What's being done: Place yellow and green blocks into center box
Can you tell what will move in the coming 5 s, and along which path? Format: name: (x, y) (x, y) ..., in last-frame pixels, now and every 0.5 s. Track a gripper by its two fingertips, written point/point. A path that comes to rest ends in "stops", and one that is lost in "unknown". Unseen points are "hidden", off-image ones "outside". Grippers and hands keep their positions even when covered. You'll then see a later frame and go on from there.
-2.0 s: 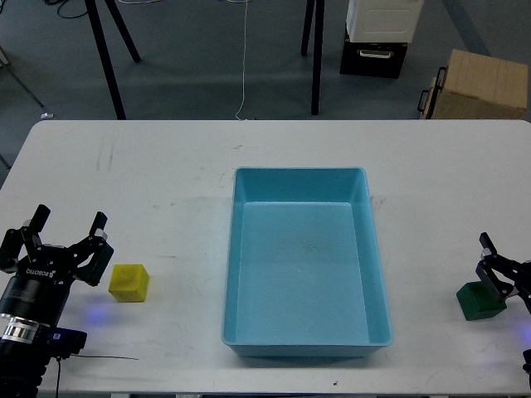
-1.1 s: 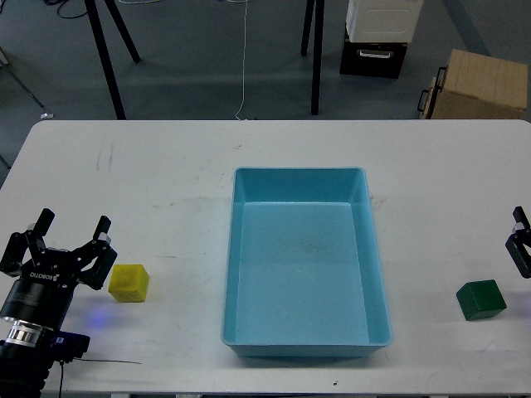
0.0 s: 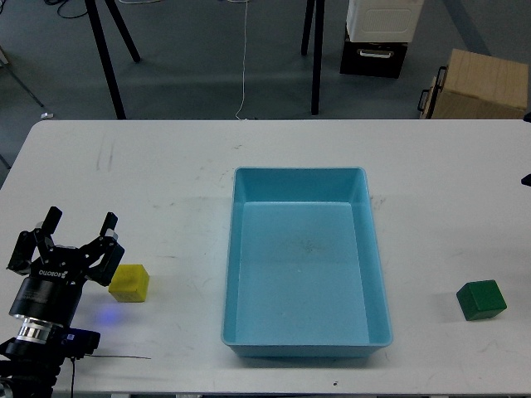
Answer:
green block: (481, 300) (481, 300) (481, 300) (481, 300) (476, 301) (400, 224) (341, 234) (304, 267) (293, 279) stops
left gripper: (56, 208)/(113, 215) (70, 206)/(124, 212) (73, 209)/(127, 214) (73, 211)/(127, 217) (73, 215)/(126, 220) (73, 216)/(126, 221) (72, 217)/(126, 222) (72, 217)/(125, 222) (72, 215)/(125, 220) (71, 215)/(124, 220) (67, 217)/(120, 222)
right gripper: (523, 181)/(524, 117) (519, 253)/(480, 218) (511, 278)/(469, 256) (485, 305)/(449, 293) (478, 306)/(456, 296) (411, 231)/(388, 215) (352, 238)/(328, 225) (326, 235)/(292, 214) (350, 178)/(317, 140) (439, 90)/(425, 54) (483, 129)/(513, 123)

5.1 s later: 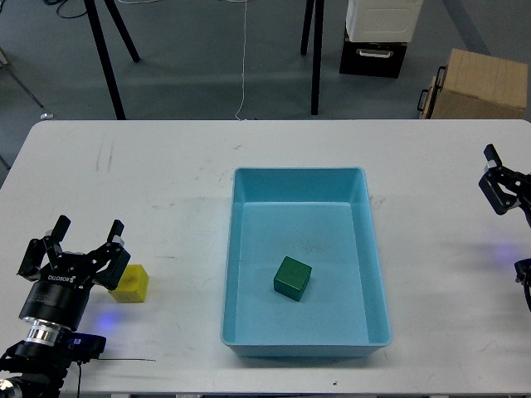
yellow block: (129, 283) (129, 283) (129, 283) (129, 283) (129, 283) (129, 283) (129, 283) (129, 283) (124, 281) (126, 276) (193, 256)
left gripper: (66, 217)/(119, 222) (28, 206)/(86, 202) (0, 155)/(1, 169) (31, 95)/(38, 143) (165, 109)/(169, 146) (186, 202)/(179, 203) (151, 274)/(142, 272) (143, 284)/(135, 279) (141, 283)/(134, 277) (147, 281)/(140, 273) (213, 264)/(206, 257)
right gripper: (490, 146)/(529, 148) (466, 210)/(525, 201) (480, 212)/(529, 203) (481, 208)/(529, 200) (483, 206)/(529, 198) (488, 203)/(529, 195) (500, 198)/(529, 192) (501, 201)/(529, 195) (502, 204)/(529, 197) (504, 206)/(529, 199) (505, 210)/(529, 203)

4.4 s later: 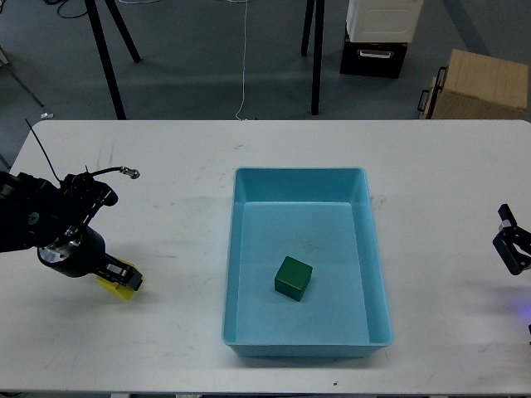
yellow block: (119, 279) (186, 258) (253, 237) (288, 256) (320, 302) (338, 327) stops
left gripper: (139, 283)/(133, 275) (205, 266)/(198, 259) (271, 249)/(264, 242) (298, 253)/(290, 246) (310, 263)/(300, 255) (325, 213)/(309, 208) (218, 37)/(184, 36) outside outside (0, 140)/(43, 143) (16, 208)/(85, 216)
right gripper: (504, 206)/(529, 199) (505, 210)/(529, 203) (506, 213)/(529, 207) (505, 216)/(529, 210) (506, 216)/(529, 209) (506, 214)/(529, 208) (505, 212)/(529, 205) (504, 211)/(529, 204) (500, 207)/(529, 200) (494, 204)/(529, 197) (482, 210)/(529, 202)

